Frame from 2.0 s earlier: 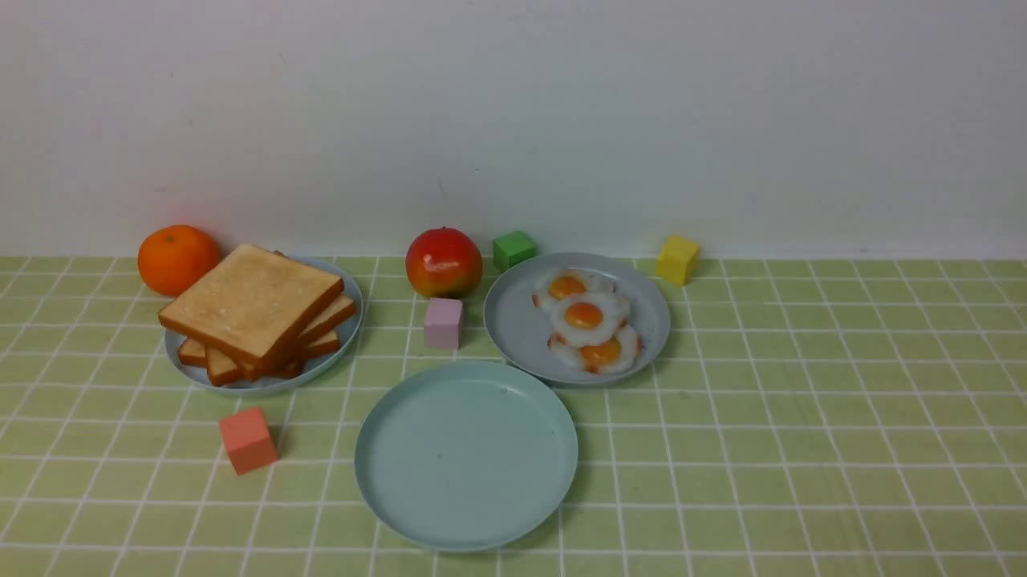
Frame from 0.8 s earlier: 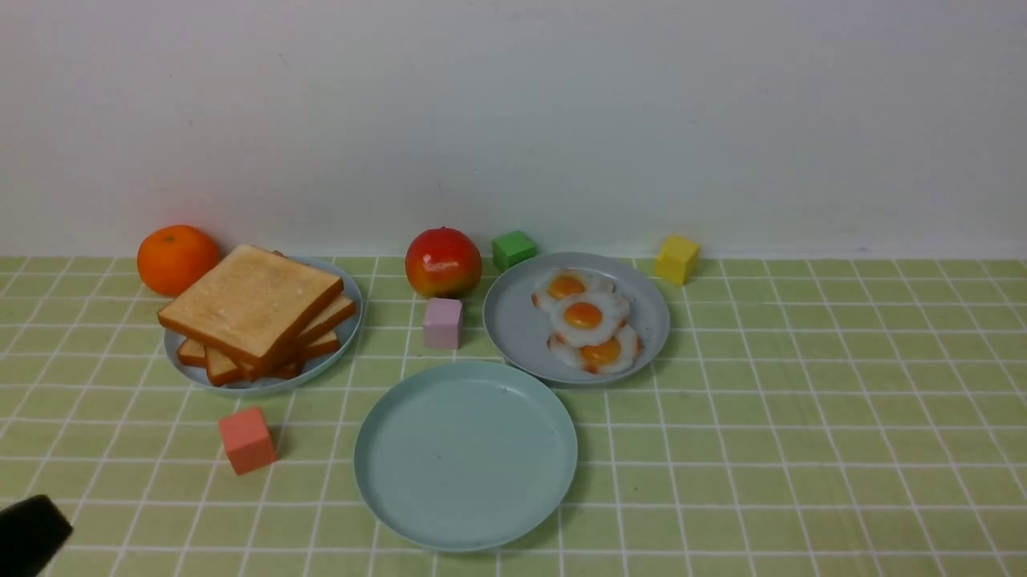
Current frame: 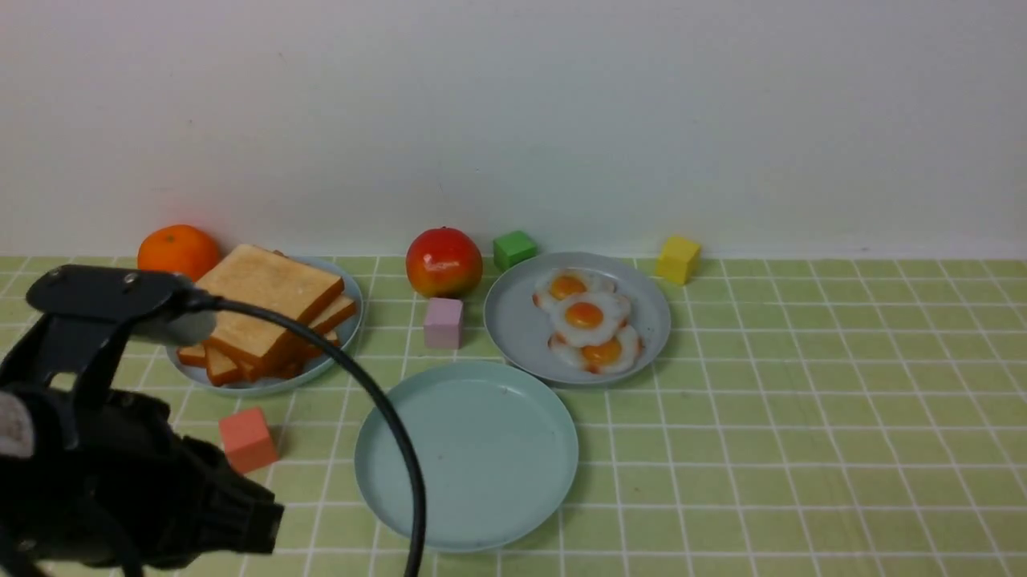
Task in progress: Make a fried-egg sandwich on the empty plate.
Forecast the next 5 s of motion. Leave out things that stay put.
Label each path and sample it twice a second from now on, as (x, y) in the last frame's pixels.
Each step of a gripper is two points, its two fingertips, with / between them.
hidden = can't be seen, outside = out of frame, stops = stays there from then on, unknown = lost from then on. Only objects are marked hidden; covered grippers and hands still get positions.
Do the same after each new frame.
toast slice: (252, 305) (252, 305) (252, 305) (252, 305) (242, 303) (355, 258) (464, 444) (468, 453) stops
robot's left gripper: (257, 515)/(257, 515) (251, 367)/(251, 367) (242, 324)/(268, 332) (245, 334)/(286, 352) (254, 338)/(264, 343) (334, 293)/(343, 298) (461, 478)/(467, 485) (460, 431)/(506, 466) (373, 254)/(373, 254) (308, 325)/(308, 325) (310, 316)/(310, 316)
robot's right gripper: outside outside (1013, 453)/(1015, 452) (1013, 452)/(1016, 450) (1015, 468)/(1019, 465) (1013, 464)/(1019, 461) (1013, 461)/(1019, 457) (944, 435)/(969, 424) (735, 345)/(774, 347) (642, 300)/(677, 316) (612, 298)/(642, 314)

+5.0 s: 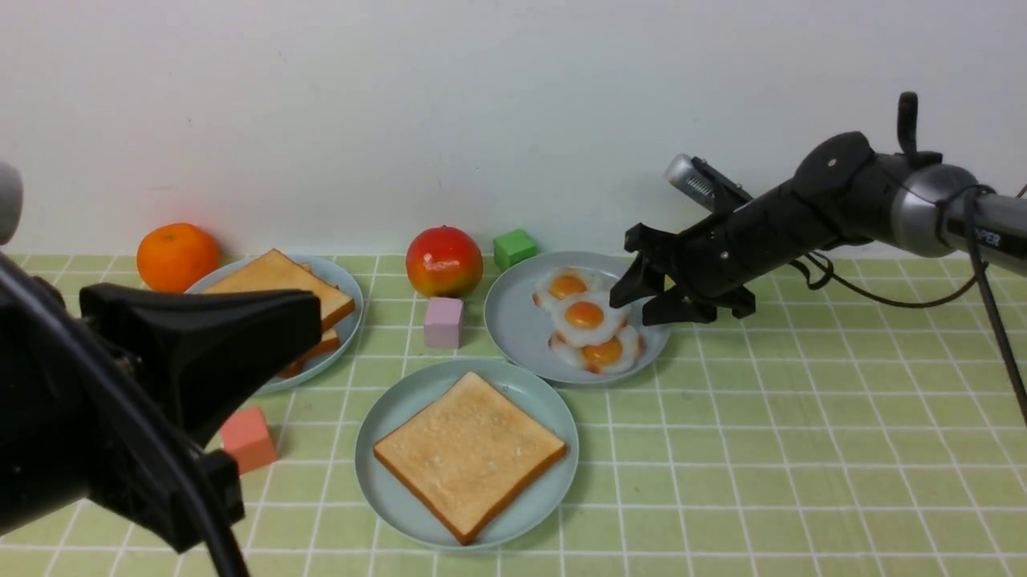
fried egg: (587, 316) (587, 316) (587, 316) (583, 312) (577, 307) (542, 332) (488, 422) (472, 435) (468, 441) stops
robot's left gripper: (310, 316)/(310, 316) (311, 326)/(311, 326) (311, 328)/(311, 328) (312, 328)/(312, 328) (311, 328)/(313, 329) (305, 417)/(308, 418) (306, 422)/(308, 423) (305, 421)/(309, 424) (308, 487)/(313, 490) (276, 366)/(276, 366) (249, 334)/(282, 355)
robot's right gripper: (612, 298)/(642, 314) (610, 302)/(640, 317) (598, 295)/(628, 310) (605, 304)/(627, 314) (603, 291)/(608, 294) (593, 209)/(599, 212) (480, 383)/(487, 385) (475, 389)/(489, 394) (610, 347)/(646, 347) (905, 293)/(905, 293) (1020, 336)/(1022, 335)

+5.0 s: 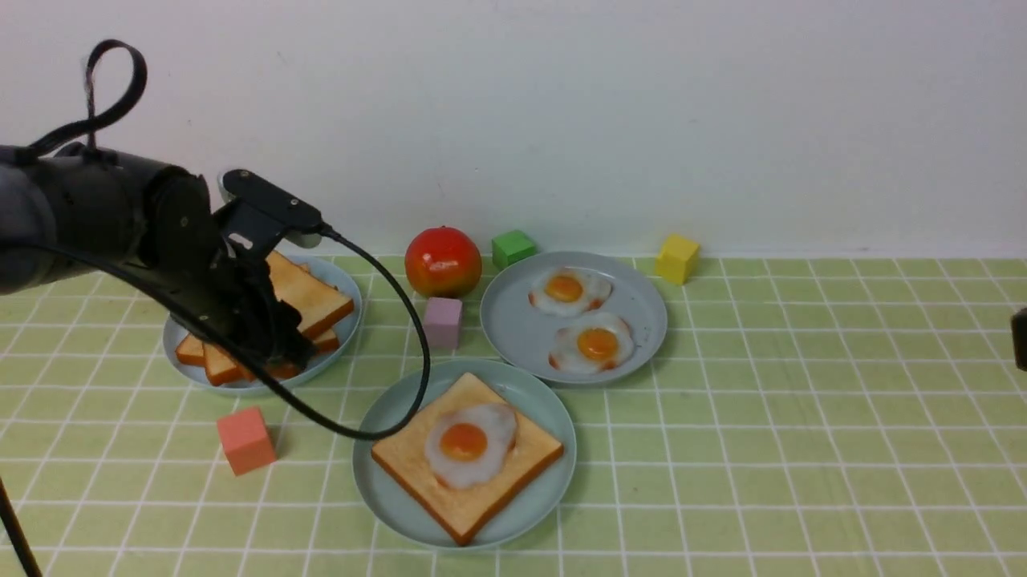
toast slice: (263, 311) (263, 311) (284, 289) (352, 283) (461, 425) (469, 432) (470, 436) (471, 442) stops
robot's left gripper: (249, 334)/(282, 355) (252, 344)/(287, 373) (257, 346)/(268, 356) (375, 349)/(385, 357) (453, 457)/(461, 467) (464, 467)/(473, 476) (458, 459)/(481, 483) (458, 447)/(482, 471) (321, 345)/(321, 345) (211, 527)/(211, 527) (226, 574)/(226, 574)
robot's right gripper: (1020, 336)/(1022, 335) (1005, 343)/(1007, 342) (1001, 358)/(1004, 356) (1001, 365)/(1005, 362) (997, 370)/(1002, 366) (997, 378)/(1003, 373) (991, 386)/(997, 381) (991, 395)/(997, 390) outside outside outside

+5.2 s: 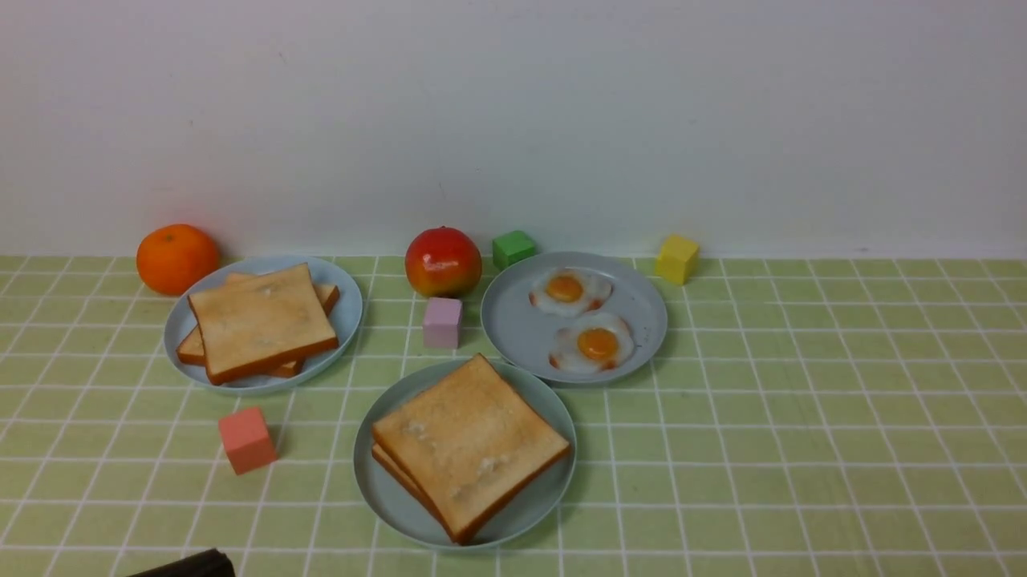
robot's left gripper: (226, 575)/(226, 575) outside outside outside outside outside outside outside stops

